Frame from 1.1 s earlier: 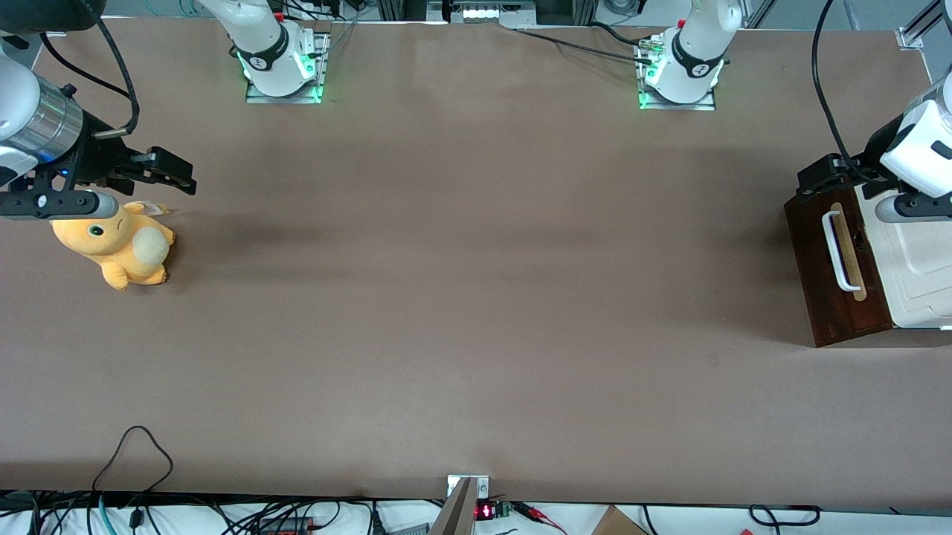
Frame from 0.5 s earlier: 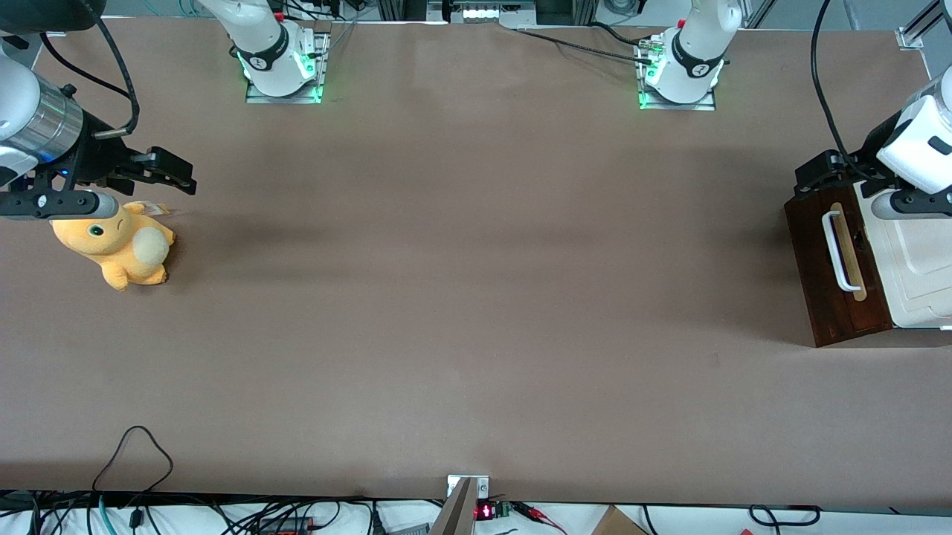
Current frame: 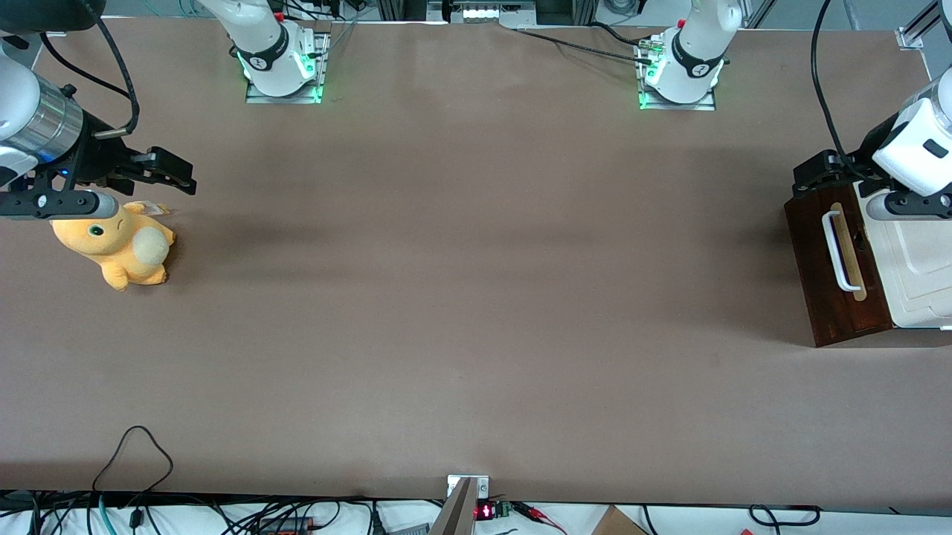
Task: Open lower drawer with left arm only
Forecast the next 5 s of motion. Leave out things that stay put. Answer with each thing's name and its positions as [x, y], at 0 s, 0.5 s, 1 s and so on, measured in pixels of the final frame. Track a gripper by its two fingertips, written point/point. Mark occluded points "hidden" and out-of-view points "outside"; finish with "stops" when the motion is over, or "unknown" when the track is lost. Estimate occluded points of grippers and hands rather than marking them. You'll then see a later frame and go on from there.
gripper: [796, 192]/[858, 192] [802, 196]/[868, 193] [785, 205]/[846, 192] [787, 212]/[834, 199] [806, 236]/[846, 228] [822, 251]/[863, 245] [819, 246]/[855, 239] [822, 242]/[853, 233] [832, 241]/[849, 236] stops

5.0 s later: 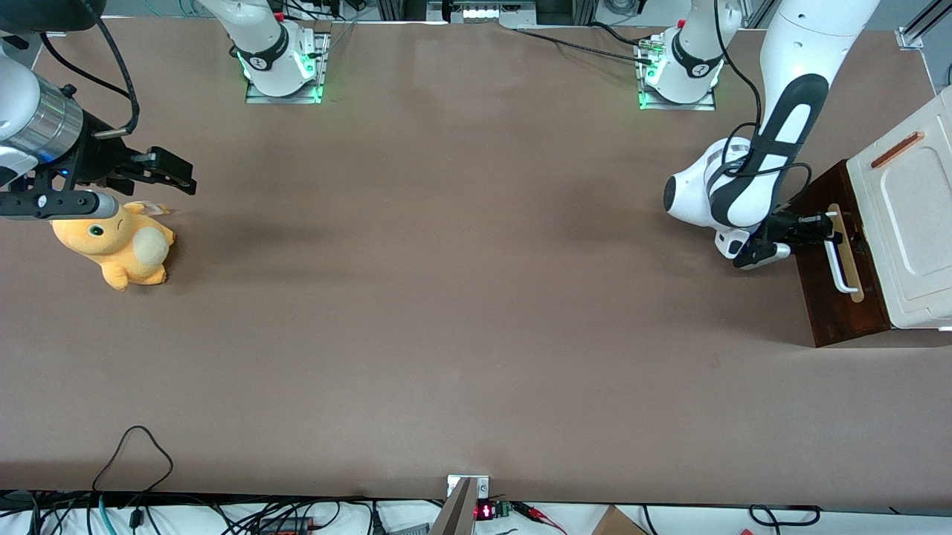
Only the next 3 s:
wooden drawer with white handle: [863, 253] [850, 253] [837, 254] [826, 254] stops
gripper: [835, 242]/[842, 239] [815, 245]/[822, 242] [800, 246]/[808, 244] [788, 247]/[795, 245] [748, 257]/[769, 251] [717, 252]/[766, 245] [739, 221]/[800, 217]

